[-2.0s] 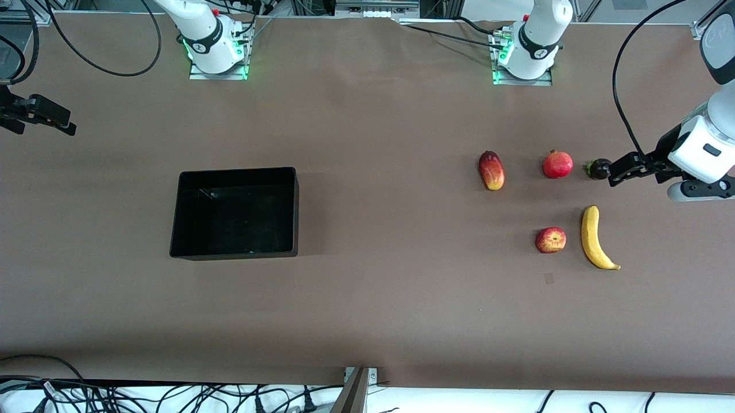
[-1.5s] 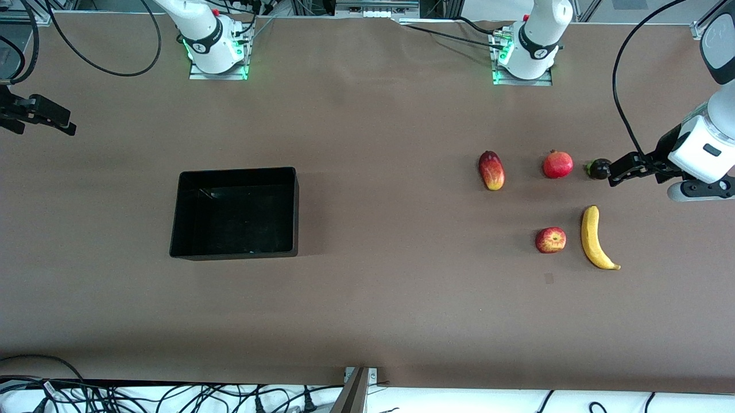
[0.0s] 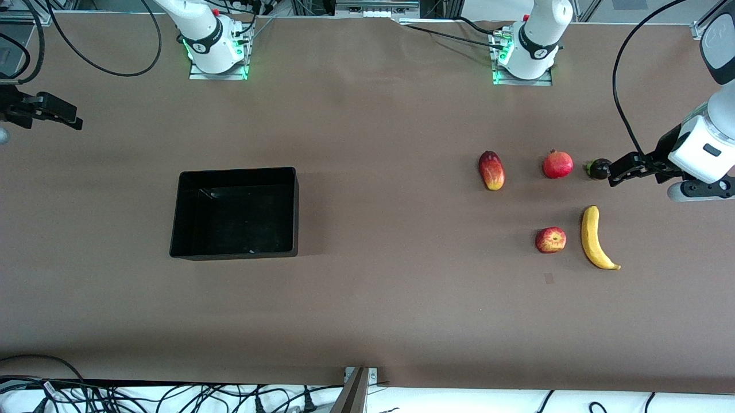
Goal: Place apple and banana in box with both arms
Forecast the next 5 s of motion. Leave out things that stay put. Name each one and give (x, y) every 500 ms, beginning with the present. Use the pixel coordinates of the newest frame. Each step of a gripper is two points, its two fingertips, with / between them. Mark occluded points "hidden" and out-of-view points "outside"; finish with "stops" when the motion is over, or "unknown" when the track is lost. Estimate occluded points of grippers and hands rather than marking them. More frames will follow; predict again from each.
black box: (234, 213) (234, 213) (234, 213) (234, 213) (234, 213) (234, 215) (253, 217) (284, 218) (362, 219) (412, 220) (426, 219)
robot's left gripper: (611, 183)/(654, 180) (610, 183)/(654, 180) (608, 185)/(651, 182) (607, 186)/(650, 183) (605, 188)/(648, 185) (605, 189)/(647, 186) (597, 198)/(637, 195) (569, 239)/(604, 235) (550, 252)/(581, 246) (540, 250)/(569, 245) (537, 247)/(558, 244)
robot's right gripper: (33, 124)/(79, 126) (81, 162)/(121, 165) (131, 191)/(164, 197) (159, 203)/(190, 205) (173, 212)/(196, 212) (185, 214)/(187, 213) (184, 221)/(185, 221) (208, 222)/(209, 222) (302, 213)/(304, 213) (359, 214)/(360, 214) (368, 211)/(370, 212)

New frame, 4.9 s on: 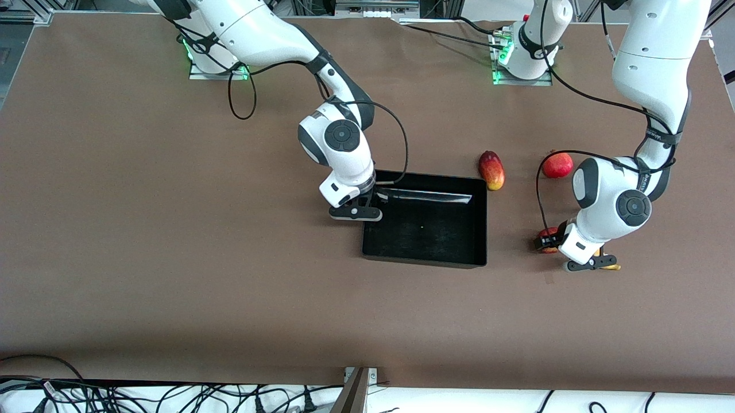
red-yellow apple: (551, 240) (553, 230) (518, 221) (477, 213) (430, 212) hidden hidden hidden hidden hidden (415, 196)
robot's left gripper: (537, 247)/(558, 244) (539, 238)/(561, 234) (507, 235)/(529, 225) (466, 227)/(486, 215) (417, 226)/(435, 214) (415, 220)/(434, 211) (403, 207)/(423, 199) (403, 205)/(423, 199) (400, 205)/(427, 198) (402, 205)/(431, 197) (431, 205)/(464, 197)
robot's right gripper: (368, 212)/(369, 212) (371, 214)/(373, 214) (372, 214)/(373, 214) (365, 217)/(382, 217) (321, 219)/(355, 223) (229, 215)/(266, 223) (126, 183)/(167, 188) (73, 154)/(115, 157) (64, 121)/(110, 123) (51, 127)/(96, 131) (50, 127)/(94, 130)

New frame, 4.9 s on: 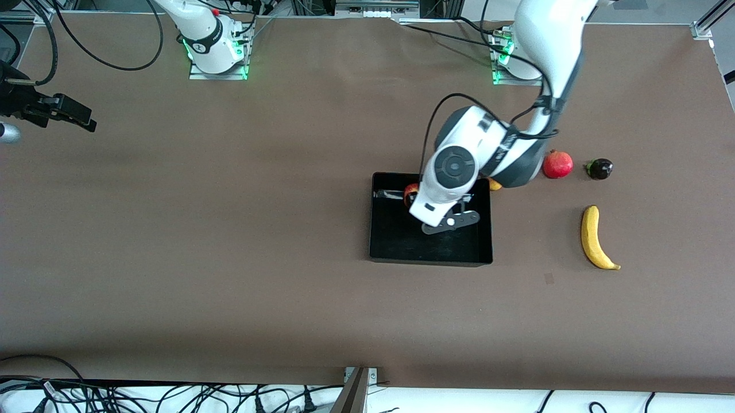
yellow banana: (595, 241) (595, 241) (595, 241) (595, 241) (595, 241) (595, 241) (595, 235) (568, 219) (512, 208) (466, 210) (452, 213)
robot's left gripper: (419, 203)/(451, 194) (514, 227)/(549, 222) (579, 232)/(614, 232) (585, 246)/(618, 247) (579, 248)/(611, 249) (577, 246)/(602, 247) (582, 244)/(593, 245) (553, 223)/(565, 223) (501, 218)/(513, 215) (456, 220)/(467, 216) (440, 224)/(451, 219)
robot's right gripper: (49, 124)/(93, 128) (60, 135)/(105, 137) (62, 136)/(108, 138) (42, 142)/(88, 146) stops

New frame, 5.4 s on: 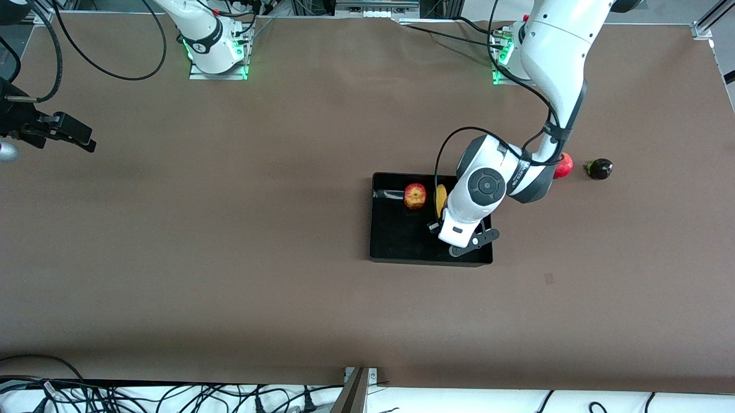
robot's left gripper: (437, 229)/(447, 225) (436, 231)/(446, 227) (436, 233)/(446, 228) (433, 234)/(450, 226) (435, 233)/(464, 220) (496, 209)/(531, 197) (575, 153)/(618, 148) (612, 145)/(656, 145) (623, 143)/(668, 144) (629, 140)/(676, 141) (629, 141)/(676, 141)

